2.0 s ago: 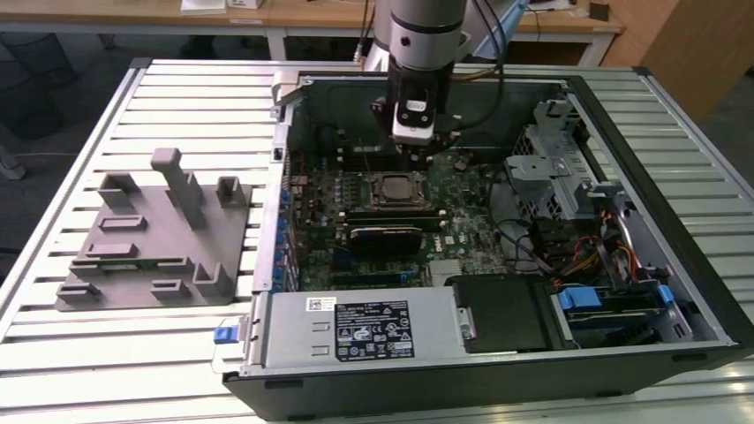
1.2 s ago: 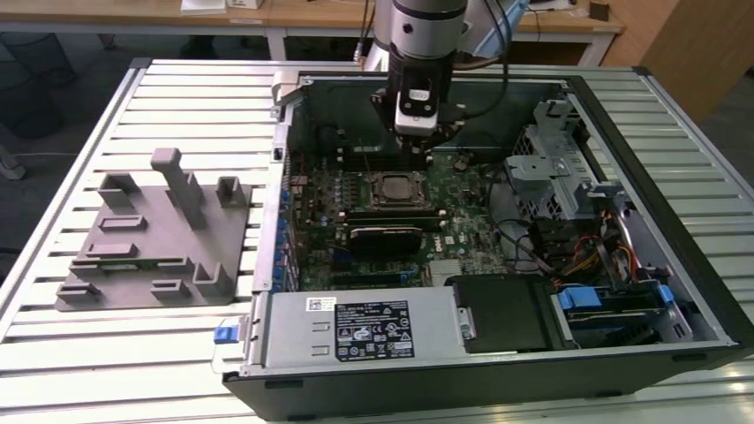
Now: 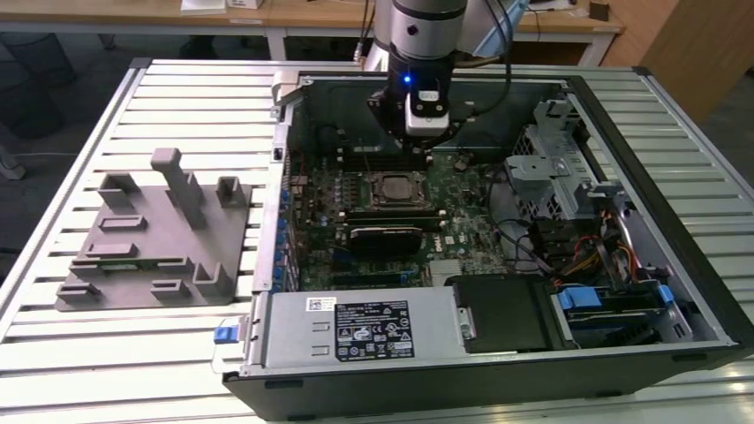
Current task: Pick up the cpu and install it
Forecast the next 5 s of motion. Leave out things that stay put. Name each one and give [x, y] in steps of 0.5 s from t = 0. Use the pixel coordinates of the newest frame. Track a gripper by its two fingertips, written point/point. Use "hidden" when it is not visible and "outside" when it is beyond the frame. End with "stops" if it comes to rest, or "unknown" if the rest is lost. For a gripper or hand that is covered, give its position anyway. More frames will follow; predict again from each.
gripper: [407, 165]/[407, 165] [406, 166]/[406, 165] [406, 166]/[406, 166] [406, 166]/[405, 166] [405, 166]/[405, 166] [404, 167]/[404, 166] [399, 167]/[398, 167] [392, 167]/[392, 167] [386, 167]/[385, 167] [378, 167]/[377, 167] [370, 167]/[370, 167]

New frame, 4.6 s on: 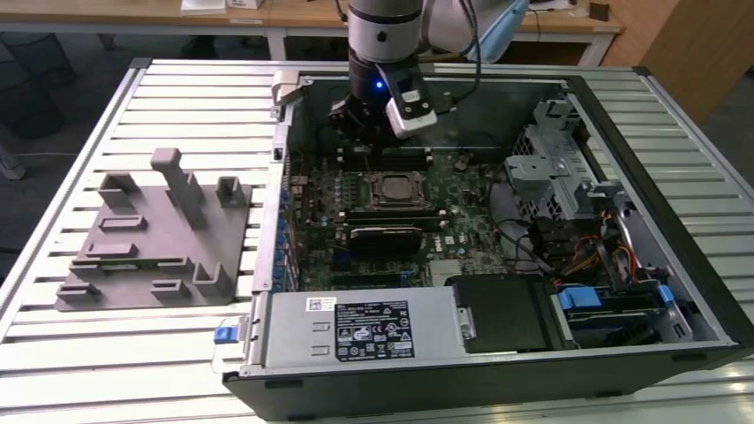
gripper: [376, 167]/[375, 167] [370, 167]/[369, 167] [365, 166]/[365, 166] [360, 164]/[360, 164] [357, 162]/[357, 162] [356, 160]/[355, 160] [354, 157]/[353, 157] [353, 155]/[353, 155] stops

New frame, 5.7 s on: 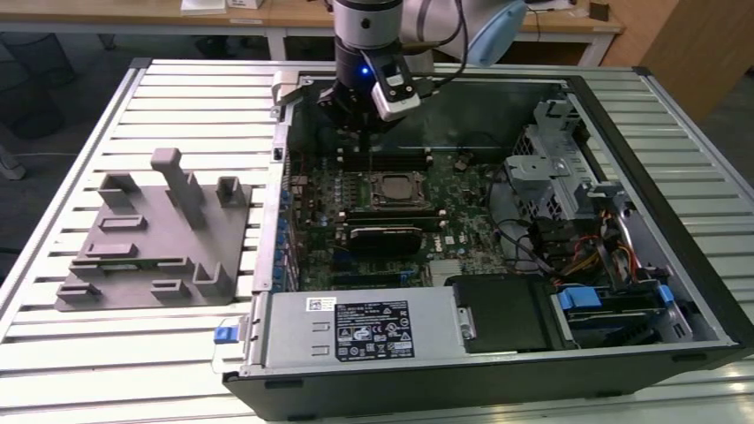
thin metal CPU socket lever: [371, 159] [383, 162] [390, 164] stops
gripper: [364, 154]/[363, 154] [370, 154]/[370, 154] [377, 153]/[376, 153] [377, 153]/[377, 153] [377, 155]/[377, 155] [380, 156]/[379, 156] [383, 158]/[383, 158] [384, 161]/[383, 161] [386, 162]/[386, 162] stops

